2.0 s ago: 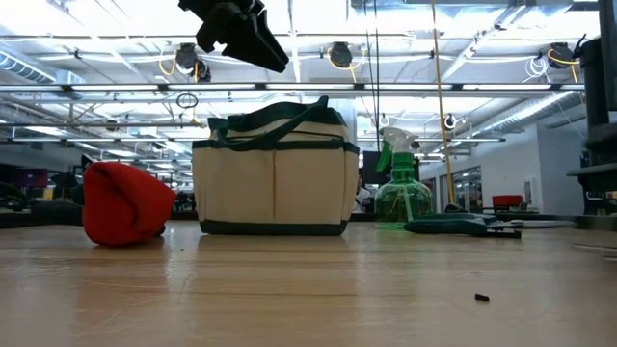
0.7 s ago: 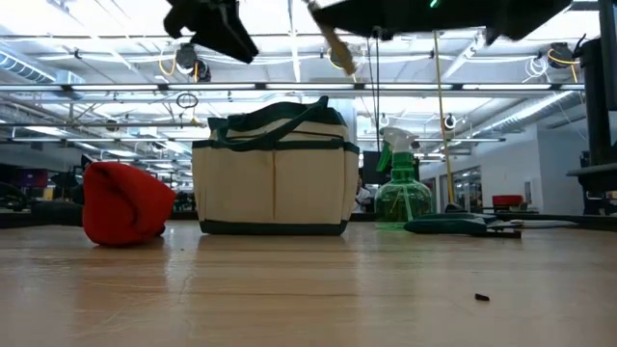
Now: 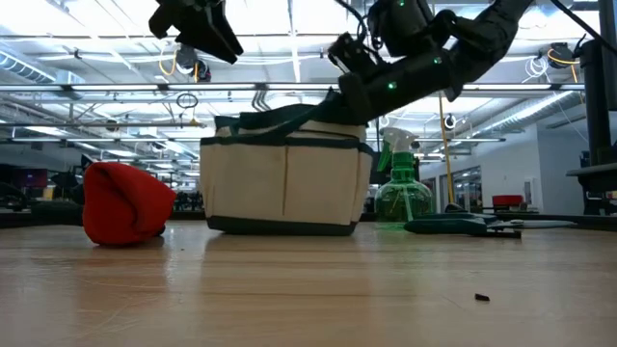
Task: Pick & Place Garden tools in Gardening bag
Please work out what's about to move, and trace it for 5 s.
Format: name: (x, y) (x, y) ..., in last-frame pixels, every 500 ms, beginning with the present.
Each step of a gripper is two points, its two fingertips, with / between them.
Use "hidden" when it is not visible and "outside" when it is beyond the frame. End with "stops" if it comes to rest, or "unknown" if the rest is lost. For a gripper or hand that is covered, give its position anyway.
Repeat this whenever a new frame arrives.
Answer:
beige and green gardening bag: (286, 171) (296, 169) (297, 168) (310, 165) (326, 161) (329, 163) (332, 165) (329, 165) (327, 162) (326, 159) (326, 154)
robot's left gripper: (241, 53)/(235, 61) (239, 56)/(234, 63) (239, 56)/(234, 63) (239, 56)/(234, 62) (239, 56)/(234, 62) (239, 56)/(235, 62) (263, 51)/(250, 40) (285, 129)/(268, 128) (277, 124)/(266, 124) (268, 128)/(267, 128) (260, 133)/(258, 133)
robot's right gripper: (296, 130)/(298, 130) (305, 147)/(305, 147) (300, 137)/(300, 137) (302, 91)/(303, 95) (320, 117)/(318, 119) (323, 107)/(321, 109) (327, 111)/(326, 105) (327, 107)/(325, 102) (326, 107)/(325, 103) (321, 78)/(323, 79) (320, 61)/(323, 65)

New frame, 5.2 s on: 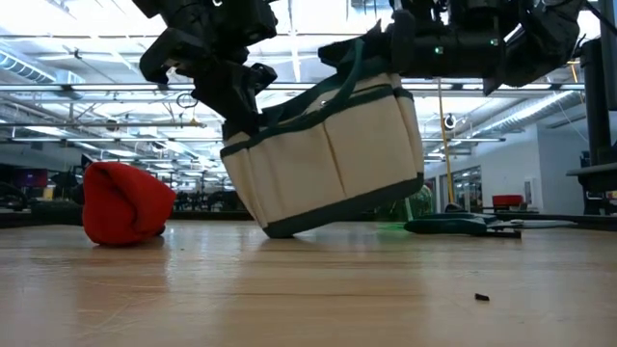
beige and green gardening bag: (326, 152) (331, 152) (338, 151) (347, 157) (351, 160) (351, 160) (351, 160) (351, 160) (351, 160) (356, 159) (363, 158)
green spray bottle: (403, 181) (403, 181) (403, 181) hidden hidden hidden hidden (371, 29) (380, 52) (383, 90) (382, 107)
robot's left gripper: (253, 137)/(253, 137) (250, 138)/(249, 138) (250, 142)/(249, 142) (280, 122)/(276, 122) (283, 115)/(270, 120) (269, 74)/(260, 82) (252, 76)/(245, 82) (251, 83)/(245, 86) (259, 76)/(254, 78) (273, 87)/(259, 82) (285, 113)/(269, 116)
robot's right gripper: (322, 51)/(325, 56) (333, 30)/(334, 39) (342, 27)/(342, 38) (364, 55)/(365, 59) (385, 95)/(396, 95) (384, 131)/(397, 131) (393, 136)/(395, 135) (380, 49)/(381, 51) outside (389, 19)/(385, 24) (395, 60)/(390, 64)

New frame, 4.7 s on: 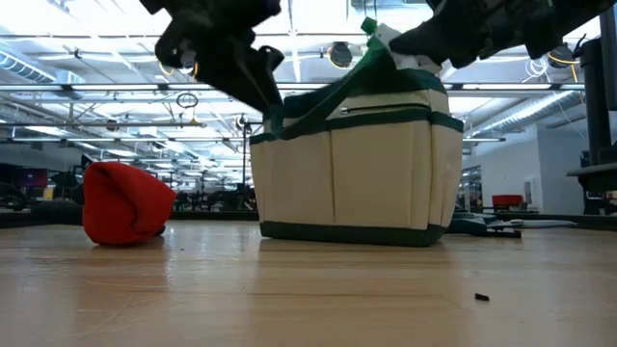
rolled red gloves: (126, 203) (126, 203) (126, 203) (126, 203) (126, 203) (126, 203) (126, 203) (126, 203) (126, 203) (131, 192) (139, 173)
green spray bottle: (381, 105) (383, 109) (376, 115) (373, 116) (368, 111) stops
robot's left gripper: (281, 109)/(266, 109) (285, 113)/(271, 115) (273, 118)/(271, 119) (266, 127)/(265, 127) (273, 125)/(271, 126) (273, 126)/(271, 126) (274, 117)/(263, 123) (238, 100)/(219, 106) (176, 125)/(135, 112) (147, 201)/(96, 202) (123, 208)/(113, 208)
robot's right gripper: (389, 46)/(385, 50) (400, 62)/(395, 67) (388, 84)/(384, 87) (398, 82)/(391, 89) (415, 59)/(395, 74) stops

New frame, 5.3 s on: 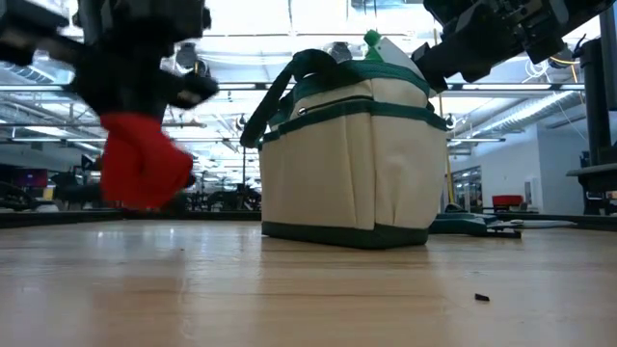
beige and green gardening bag: (352, 155) (352, 155) (352, 155) (351, 155) (349, 156) (346, 157) (344, 158) (344, 158) (344, 158) (361, 159) (374, 160)
rolled red gloves: (144, 162) (211, 114) (279, 66) (334, 28) hidden hidden (325, 98) (324, 85) (325, 93) hidden hidden
green spray bottle: (367, 108) (367, 108) (367, 108) (368, 108) (371, 107) (374, 100) (377, 93) (377, 93) (377, 93) (384, 98) (392, 102)
robot's left gripper: (152, 161)/(145, 161) outside outside (322, 41)/(319, 39) (305, 75)/(302, 73) (313, 114)/(311, 113) (323, 111)/(316, 109) (323, 76)/(310, 74) (329, 75)/(320, 73) (331, 111)/(331, 110) (339, 129)/(338, 129)
robot's right gripper: (418, 60)/(397, 76) (418, 62)/(398, 76) (419, 65)/(398, 75) (419, 65)/(398, 75) (418, 65)/(398, 75) (423, 55)/(400, 64) (430, 46)/(404, 51) stops

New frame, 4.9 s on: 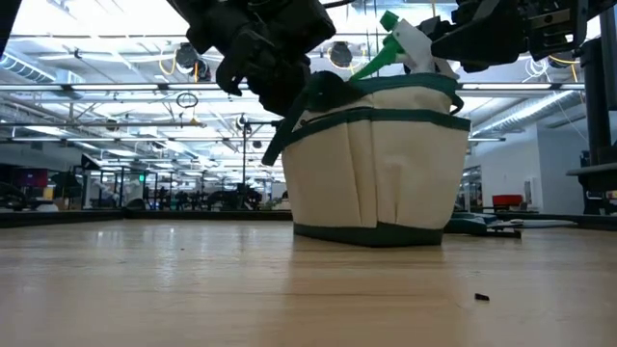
robot's left gripper: (339, 133)/(339, 133) (331, 77)/(326, 75) (292, 57)/(288, 56) (275, 67)/(271, 65) stops
robot's right gripper: (430, 46)/(404, 52) (422, 25)/(398, 35) (420, 34)/(407, 44) (453, 148)/(455, 156) (471, 199)/(474, 208) (463, 216)/(467, 221) (457, 212)/(457, 212) (441, 180)/(440, 187) (445, 209)/(445, 210) (450, 232)/(450, 231) (448, 216)/(448, 216)

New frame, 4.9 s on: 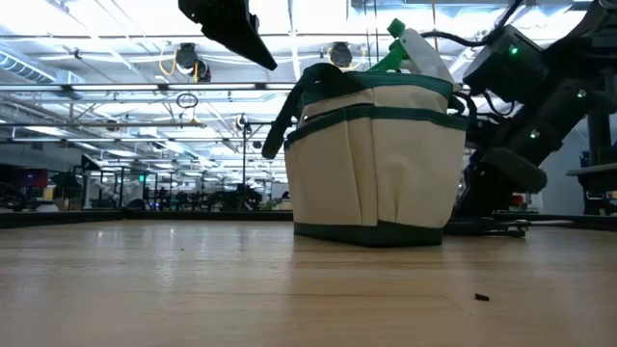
green spray bottle: (394, 108) (394, 108) (394, 108) (394, 108) (396, 107) (398, 107) (399, 107) (400, 108) (409, 110) (422, 112) (429, 111)
green-handled pruning shears: (483, 225) (443, 145) (374, 42) (341, 69) (335, 80) (334, 77) (332, 76) (332, 83) (333, 87) hidden hidden
robot's left gripper: (275, 67)/(271, 65) (275, 67)/(272, 65) (275, 67)/(272, 65) (288, 52)/(285, 49) (300, 47)/(293, 52) (300, 53)/(293, 60) (301, 46)/(295, 53) (300, 49)/(297, 52) (310, 47)/(308, 48) (319, 65)/(319, 65) (316, 82)/(315, 82)
robot's right gripper: (447, 222)/(447, 221) (433, 130)/(434, 128) (357, 26)/(359, 30) (326, 81)/(328, 84) (325, 82)/(328, 86) (324, 83)/(326, 86) (322, 79)/(323, 83) (323, 82)/(326, 89) (332, 98)/(336, 105) (337, 85)/(337, 86) (349, 75)/(348, 75)

